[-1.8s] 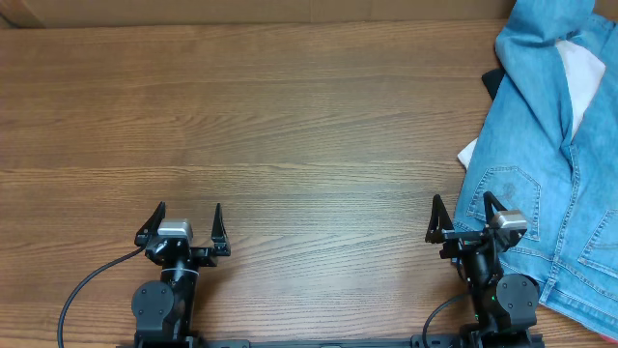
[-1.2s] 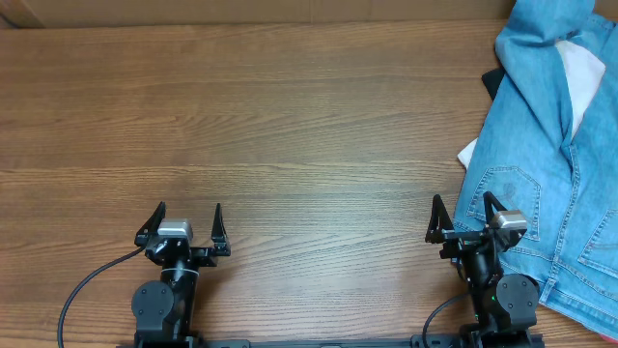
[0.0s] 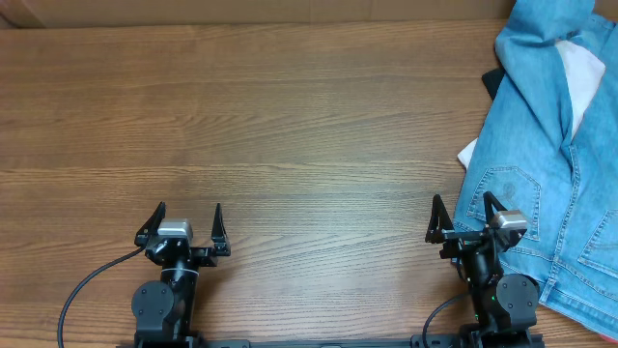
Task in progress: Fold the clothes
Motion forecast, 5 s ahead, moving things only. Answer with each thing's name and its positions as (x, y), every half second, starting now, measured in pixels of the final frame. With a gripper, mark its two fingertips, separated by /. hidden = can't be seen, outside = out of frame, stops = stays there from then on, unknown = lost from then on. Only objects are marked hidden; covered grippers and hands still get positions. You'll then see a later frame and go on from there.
blue denim jeans: (558, 169) (558, 169) (558, 169) (558, 169) (558, 169) (558, 169) (558, 169) (558, 169) (557, 169) (548, 158) (523, 148)
robot's left gripper: (165, 203)/(217, 204) (165, 203)/(217, 204) (165, 203)/(217, 204) (165, 203)/(217, 204) (165, 204)/(217, 203) (160, 199)/(212, 196) (172, 196)/(221, 191) (184, 194)/(231, 190) (184, 194)/(232, 190) (184, 190)/(231, 186) (184, 187)/(231, 184)
robot's right gripper: (435, 198)/(484, 194) (435, 198)/(484, 194) (435, 198)/(484, 194) (435, 198)/(484, 194) (435, 198)/(483, 194) (441, 189)/(491, 186) (431, 191)/(479, 196) (444, 224)/(483, 242) (454, 241)/(468, 248) (472, 221)/(475, 222) (418, 159)/(420, 159)

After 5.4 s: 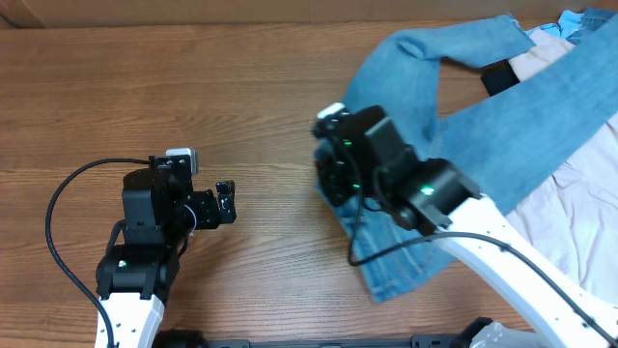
blue denim jeans: (450, 141) (437, 143) (425, 144) (417, 145) (417, 145) (417, 145) (417, 145) (417, 145) (416, 143) (413, 136) (391, 126)
robot's left gripper: (183, 187)/(231, 183) (184, 189)/(231, 185) (234, 198)/(280, 210) (314, 215)/(342, 255) (337, 246)/(352, 294) (330, 273)/(343, 323) (335, 241)/(355, 287) (329, 231)/(350, 271) (328, 234)/(332, 240) (311, 212)/(326, 225) (276, 186)/(289, 190)
robot's right gripper: (316, 166)/(317, 165) (290, 144)/(317, 129) (392, 126)/(446, 125) (473, 137)/(523, 163) (493, 141)/(541, 174) (492, 144)/(540, 177) (486, 149)/(534, 181) stops

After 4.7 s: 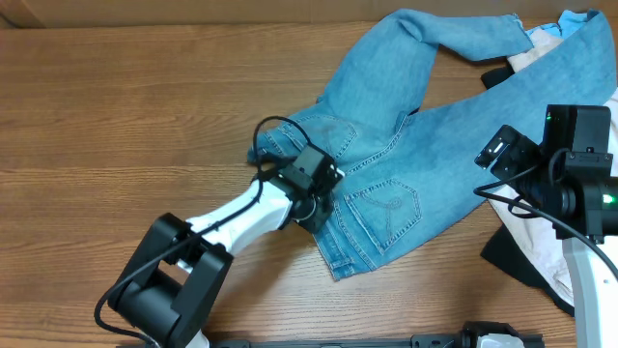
blue denim jeans: (411, 133) (377, 122) (362, 122) (359, 122) (359, 122) (359, 120) (350, 125) (336, 158) (280, 179) (230, 174) (183, 164)
robot's left gripper: (306, 207)/(319, 215) (239, 177)/(254, 177) (227, 199)/(260, 197) (253, 248)/(285, 223) (251, 262)/(273, 231) (255, 241)/(259, 233) (233, 241)/(233, 241) (195, 234)/(195, 234) (140, 200)/(140, 200) (96, 120)/(96, 120) (30, 152)/(39, 134)
robot's right gripper: (486, 149)/(534, 181) (486, 149)/(534, 181) (486, 148)/(534, 180) (486, 149)/(535, 179) (485, 150)/(535, 179) (485, 151)/(535, 180) (485, 150)/(535, 180) (486, 145)/(535, 175) (486, 145)/(535, 175) (483, 151)/(533, 178) (472, 153)/(521, 177)

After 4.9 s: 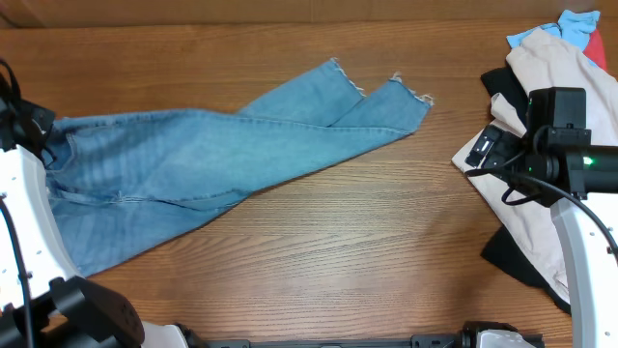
robot's left gripper: (21, 141)/(27, 128) (79, 170)/(86, 159) (115, 163)/(124, 154) (116, 163)/(125, 154) (116, 162)/(125, 154) (117, 162)/(124, 155) (118, 165)/(126, 158) (123, 165)/(131, 157) stops
robot's right gripper: (475, 154)/(525, 179) (432, 140)/(476, 152) (377, 135)/(413, 143) (390, 137)/(390, 138) (395, 60)/(396, 60) (364, 63)/(371, 64) (370, 125)/(393, 129) (374, 137)/(394, 142) (343, 104)/(343, 104) (268, 64)/(295, 52) (356, 70)/(386, 72)

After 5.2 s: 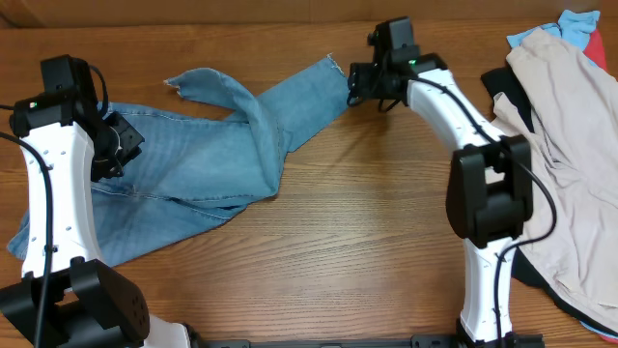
blue denim jeans: (172, 162) (172, 162) (174, 162) (247, 168) (273, 166) (273, 166) (273, 166) (274, 166) (275, 166) (288, 164) (286, 181)
robot's left gripper: (122, 163)/(131, 156) (122, 164)/(131, 156) (122, 164)/(131, 156) (122, 162)/(131, 154) (119, 171)/(148, 154) (107, 194)/(136, 179) (117, 201)/(144, 187) (130, 190)/(139, 185) (130, 184)/(130, 184) (67, 167)/(67, 167) (74, 176)/(74, 176)
robot's right gripper: (350, 86)/(377, 86) (338, 97)/(363, 96) (351, 112)/(351, 112) (450, 126)/(450, 126) (454, 130)/(454, 130) (454, 131)/(454, 131) (454, 131)/(454, 131) (454, 131)/(454, 131) (456, 132)/(456, 132) (511, 157)/(511, 157) (508, 163)/(509, 164)

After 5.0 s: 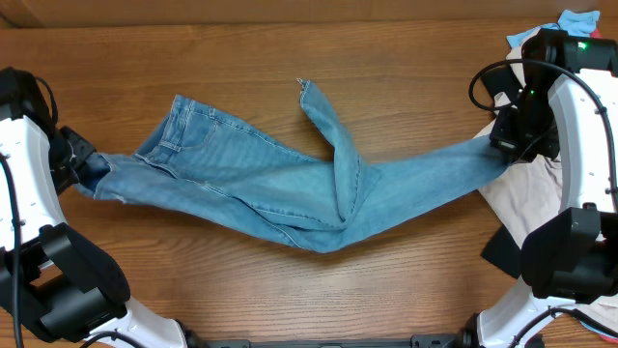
blue denim jeans: (286, 181) (281, 173) (275, 164) (274, 130) (259, 147) (256, 150) (257, 147) (255, 146) (254, 150) (256, 147) (258, 145)
robot's left gripper: (74, 176)/(74, 176) (74, 164)/(74, 163) (73, 123)/(73, 123) (71, 137)/(71, 137) (91, 159)/(91, 159) (95, 176)/(95, 176) (83, 164)/(83, 163) (82, 156)/(82, 156) (77, 160)/(77, 159) (78, 165)/(78, 165) (82, 166)/(82, 165)
robot's right gripper: (508, 163)/(509, 164) (508, 166)/(509, 166) (481, 158)/(482, 158) (513, 150)/(513, 151) (498, 187)/(499, 187) (488, 183)/(491, 184) (495, 198)/(496, 199) (490, 205)/(491, 206) (478, 240)/(480, 242) (497, 234)/(497, 234) (497, 176)/(507, 185)

